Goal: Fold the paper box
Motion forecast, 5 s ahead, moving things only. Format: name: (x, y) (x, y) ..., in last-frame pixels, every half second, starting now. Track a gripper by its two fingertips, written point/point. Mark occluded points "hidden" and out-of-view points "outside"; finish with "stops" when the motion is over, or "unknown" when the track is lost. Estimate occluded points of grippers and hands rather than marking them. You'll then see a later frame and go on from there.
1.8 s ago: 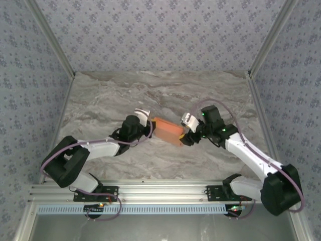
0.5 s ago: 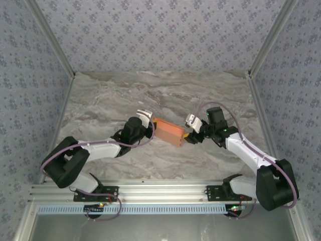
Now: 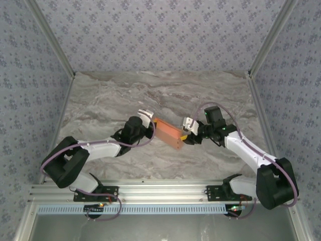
robot's right gripper: (181, 138)/(182, 131) (178, 145)/(178, 137) (177, 145)/(177, 138) (175, 147)/(175, 136) (175, 146)/(176, 136) (175, 145)/(175, 136) (176, 144)/(176, 136) (177, 146)/(176, 137) (182, 148)/(181, 136) (182, 143)/(182, 133) (181, 137)/(181, 129)

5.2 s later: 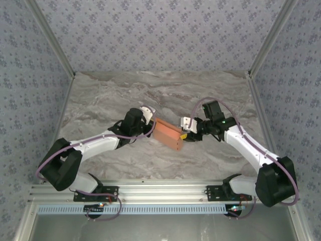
robot's left gripper: (155, 123)/(155, 123) (154, 123)/(154, 123) (154, 123)/(154, 123) (154, 123)/(154, 123) (153, 123)/(153, 123) (152, 123)/(152, 123) (152, 124)/(152, 124) (150, 124)/(154, 125) (142, 122)/(156, 130) (144, 120)/(157, 120) (148, 128)/(160, 127)
robot's right gripper: (180, 137)/(181, 129) (178, 138)/(178, 132) (178, 139)/(178, 132) (176, 144)/(175, 136) (178, 146)/(178, 134) (178, 145)/(182, 130) (173, 143)/(177, 130) (176, 143)/(178, 133) stops

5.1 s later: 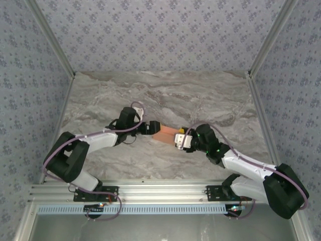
orange paper box: (168, 136) (168, 135) (168, 135) (168, 134) (167, 134) (167, 134) (168, 134) (168, 134) (167, 133) (164, 132) (161, 144)
robot's left gripper: (149, 127)/(160, 127) (149, 125)/(160, 125) (149, 125)/(160, 124) (148, 126)/(160, 125) (148, 126)/(160, 125) (140, 123)/(153, 121) (143, 124)/(155, 123) (143, 123)/(156, 123) (142, 124)/(155, 123) (134, 127)/(148, 126) (113, 123)/(129, 119)
robot's right gripper: (178, 141)/(180, 132) (178, 142)/(181, 131) (174, 125)/(174, 125) (175, 131)/(175, 131) (168, 127)/(168, 127) (168, 127)/(168, 127) (168, 128)/(168, 128) (167, 131)/(170, 123) (168, 136)/(172, 127) (166, 137)/(167, 129) (170, 151)/(165, 132)

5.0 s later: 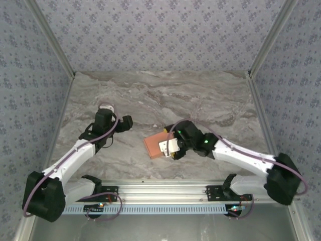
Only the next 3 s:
robot's left gripper: (112, 123)/(129, 119) (100, 116)/(119, 117) (92, 127)/(110, 127) (95, 118)/(111, 117) stops
robot's right gripper: (170, 151)/(165, 132) (193, 122)/(209, 106) (218, 129)/(236, 130) (213, 118)/(230, 119) (213, 113)/(230, 114) stops

